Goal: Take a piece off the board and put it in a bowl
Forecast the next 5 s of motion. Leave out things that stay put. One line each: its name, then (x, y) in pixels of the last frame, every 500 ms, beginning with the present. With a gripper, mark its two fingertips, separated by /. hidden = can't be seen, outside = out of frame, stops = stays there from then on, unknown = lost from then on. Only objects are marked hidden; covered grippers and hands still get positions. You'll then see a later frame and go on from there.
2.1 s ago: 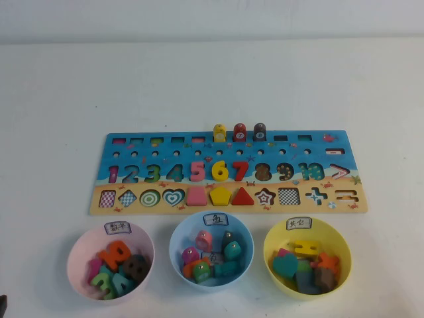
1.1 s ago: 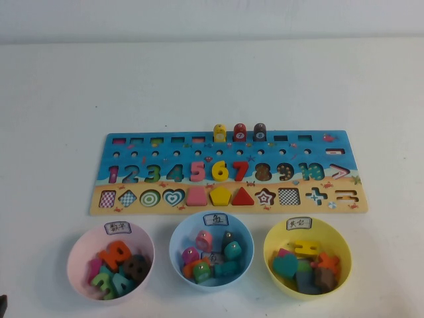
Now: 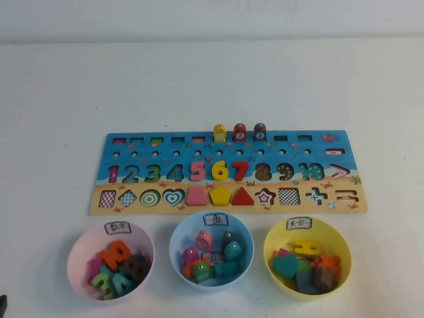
robot's right gripper: outside outside outside (349, 178)/(349, 178) (272, 135)/(282, 135) (258, 121)/(274, 120) (254, 125)/(270, 124) (254, 129)/(269, 129) (253, 131)/(268, 131) (255, 132)/(266, 132) (257, 133)/(267, 132)

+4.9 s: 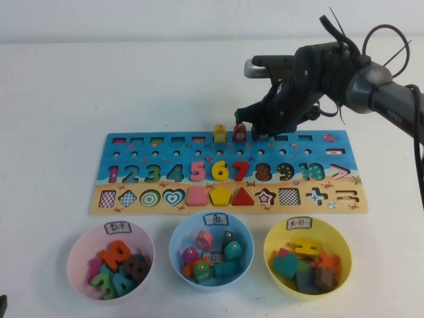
brown fish piece: (262, 131) (264, 123) (269, 130) (250, 170) (212, 225) (209, 244) (213, 253) (214, 254) (214, 255) stops
robot's right gripper: (256, 133)/(267, 132) (259, 122)/(270, 122) (267, 127)/(279, 125) (241, 170)/(253, 164) (194, 229)/(204, 218) (203, 252)/(210, 241) (205, 250)/(213, 239) (202, 250)/(209, 239) (205, 251)/(212, 240) (204, 251)/(211, 240) (204, 256)/(215, 240)

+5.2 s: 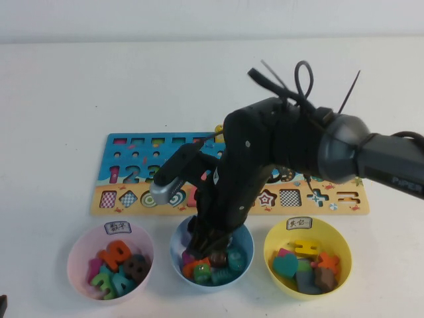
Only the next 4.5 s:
robot's right gripper: (202, 250)/(213, 233) (210, 232)/(211, 230) (263, 242)/(263, 242) (308, 285)/(308, 284) (400, 245)/(400, 245) outside outside stops

